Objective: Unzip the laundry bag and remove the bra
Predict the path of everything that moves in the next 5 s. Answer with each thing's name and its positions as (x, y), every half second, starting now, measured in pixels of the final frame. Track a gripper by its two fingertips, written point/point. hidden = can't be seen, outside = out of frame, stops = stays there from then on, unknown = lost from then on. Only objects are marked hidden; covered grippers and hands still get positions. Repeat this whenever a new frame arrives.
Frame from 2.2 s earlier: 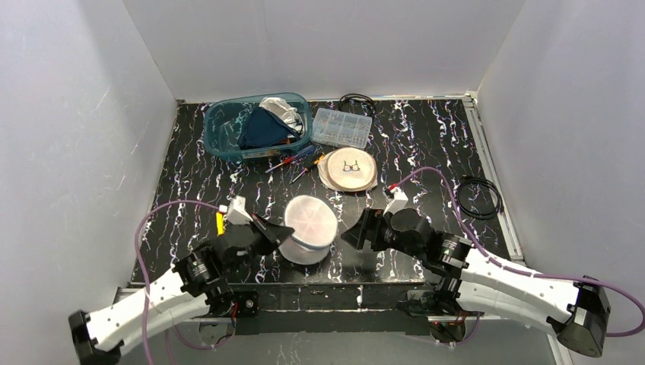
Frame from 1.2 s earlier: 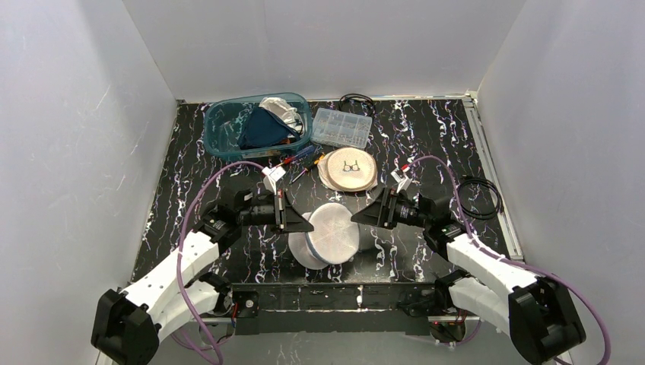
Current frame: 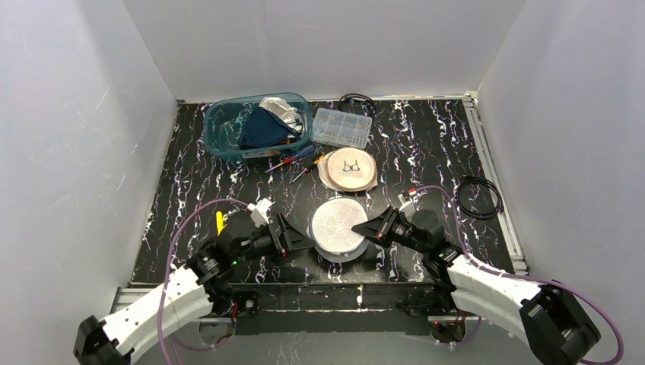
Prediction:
white mesh laundry bag: (340, 230) (340, 230) (332, 230) (298, 224) (292, 214) (293, 211) (294, 210) (295, 208) (295, 207) (303, 210) (319, 219)
robot's left gripper: (304, 252)/(315, 242) (316, 244)/(325, 236) (322, 238)/(323, 237) (296, 216)/(297, 215) (291, 208)/(291, 207) (291, 203)/(292, 203) (292, 200)/(292, 199) (292, 199)/(293, 198) (292, 199)/(292, 198) (293, 199)/(293, 198) (307, 215)/(308, 214)
robot's right gripper: (353, 227)/(353, 227) (353, 227)/(353, 227) (351, 224)/(357, 229) (354, 218)/(366, 215) (327, 226)/(336, 220) (316, 221)/(323, 214) (315, 217)/(320, 211) (317, 215)/(320, 212) (318, 214)/(319, 213) (324, 216)/(324, 216) (347, 220)/(347, 220)

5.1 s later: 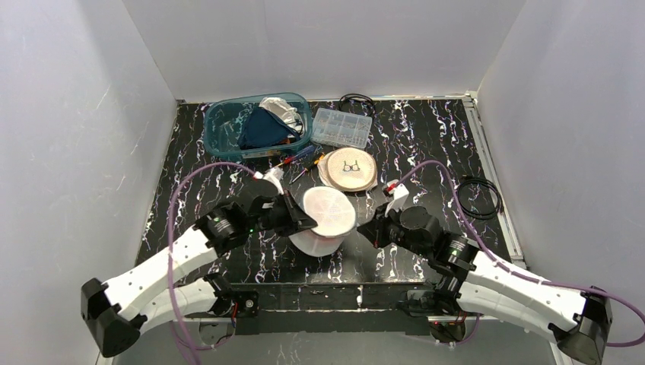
white mesh laundry bag: (324, 221) (348, 218) (335, 222) (332, 220) (335, 221) (337, 221) (337, 219) (331, 218) (325, 218) (323, 224) (329, 228)
robot's left gripper: (315, 223)/(316, 222) (321, 217)/(339, 214) (302, 255)/(319, 246) (310, 248)/(320, 238) (317, 236)/(319, 235) (311, 229)/(312, 228) (319, 219)/(320, 219) (292, 244)/(311, 236) (299, 248)/(312, 236) (312, 233)/(313, 232) (315, 232)/(315, 232)
robot's right gripper: (358, 226)/(358, 226) (362, 246)/(362, 246) (335, 253)/(335, 253) (328, 248)/(328, 248) (334, 251)/(334, 251) (357, 244)/(357, 244) (354, 246)/(354, 246) (333, 250)/(333, 250) (318, 252)/(318, 252) (324, 250)/(324, 250) (353, 243)/(353, 243)

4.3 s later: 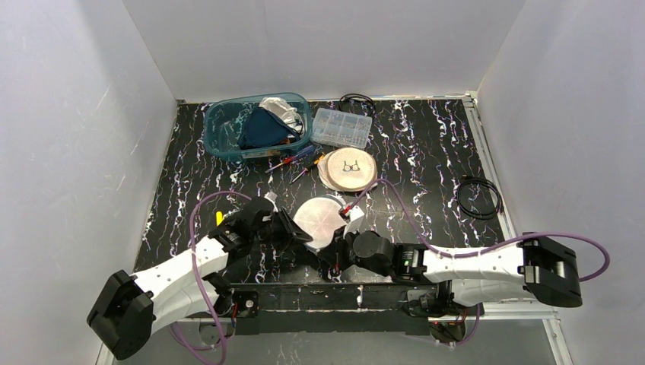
robot's left gripper: (309, 240)/(311, 238) (312, 233)/(313, 232) (314, 221)/(324, 217) (285, 246)/(301, 238) (291, 246)/(304, 235) (306, 234)/(306, 233) (309, 231)/(310, 230) (306, 221)/(324, 214) (287, 241)/(307, 231) (308, 236)/(315, 233) (311, 230)/(312, 229)
robot's right gripper: (318, 252)/(318, 252) (346, 245)/(346, 245) (351, 246)/(351, 246) (323, 251)/(323, 251) (308, 257)/(308, 257) (313, 252)/(313, 252) (343, 245)/(343, 245) (338, 250)/(338, 250) (316, 251)/(316, 251) (313, 251)/(313, 251) (326, 247)/(326, 247)

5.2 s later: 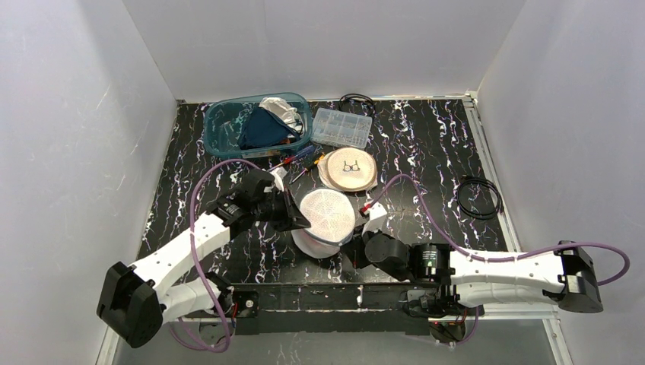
white mesh laundry bag: (322, 223) (324, 224) (322, 227) (318, 230) (319, 230) (319, 228) (318, 226) (311, 221) (305, 216) (299, 214) (310, 215)
robot's left gripper: (308, 224)/(309, 224) (294, 232)/(313, 225) (294, 239)/(311, 230) (307, 225)/(307, 225) (307, 223)/(307, 223) (307, 222)/(308, 222) (306, 223)/(306, 223) (293, 211)/(293, 211) (293, 216)/(293, 215) (268, 223)/(285, 211) (245, 228)/(268, 221)
robot's right gripper: (342, 246)/(342, 246) (326, 253)/(326, 253) (310, 253)/(310, 253) (316, 251)/(316, 251) (335, 252)/(335, 252) (344, 249)/(344, 249) (333, 254)/(348, 251) (320, 242)/(333, 247) (313, 216)/(324, 226) (310, 214)/(310, 214) (325, 216)/(325, 216)

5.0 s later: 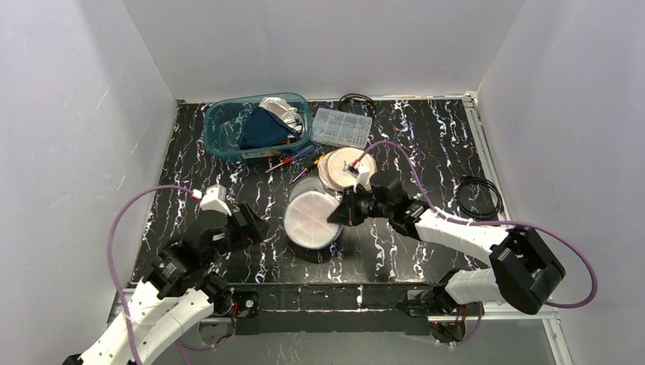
white mesh laundry bag: (311, 215) (321, 224) (321, 229) (302, 223) (283, 217) (306, 204) (301, 202) (295, 203) (293, 204) (296, 206) (294, 201)
red bra: hidden (319, 215) (318, 220) (299, 213) (280, 206) (302, 197) (298, 198) (294, 201) stops
robot's left gripper: (246, 230)/(269, 223) (266, 222)/(289, 218) (288, 208)/(308, 210) (299, 218)/(300, 218) (286, 194)/(286, 193) (292, 179)/(293, 179) (290, 179)/(290, 178) (285, 182)/(286, 182) (284, 185)/(285, 185) (284, 185)/(285, 185) (284, 179)/(285, 179)
robot's right gripper: (327, 219)/(327, 219) (339, 230)/(339, 230) (343, 236)/(343, 236) (344, 236)/(345, 236) (352, 211)/(372, 204) (337, 226)/(357, 217) (324, 242)/(347, 222) (328, 227)/(356, 214) (329, 222)/(350, 208) (327, 231)/(352, 212) (334, 226)/(347, 216)

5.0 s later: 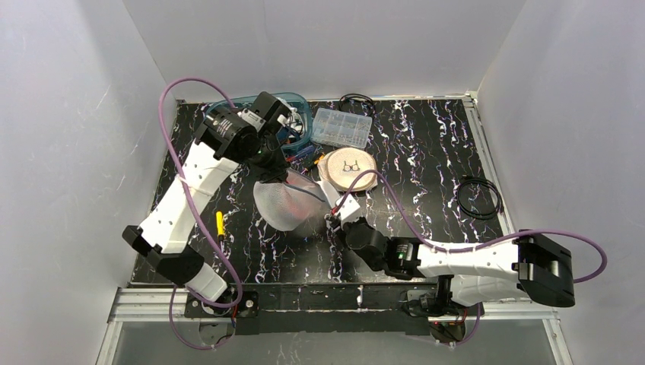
white mesh laundry bag: (293, 201) (295, 206) (321, 212) (333, 215) (333, 215) (331, 216) (329, 222) (326, 231) stops
red bra: (293, 201) (296, 208) (317, 214) (325, 217) (322, 217) (322, 217) (321, 224) (321, 231) hidden hidden (326, 230)
robot's left gripper: (284, 179)/(285, 179) (289, 210)/(290, 210) (306, 215)/(306, 215) (305, 220)/(305, 221) (302, 223)/(303, 223) (300, 225)/(301, 226) (296, 223)/(297, 224) (294, 232)/(294, 232) (293, 236)/(293, 236) stops
robot's right gripper: (337, 224)/(346, 217) (329, 222)/(329, 222) (348, 239)/(348, 239) (373, 225)/(375, 225) (380, 199)/(400, 197) (326, 223)/(341, 212) (328, 237)/(341, 227) (326, 242)/(342, 230) (307, 234)/(325, 224) (298, 240)/(322, 226) (313, 235)/(319, 231)

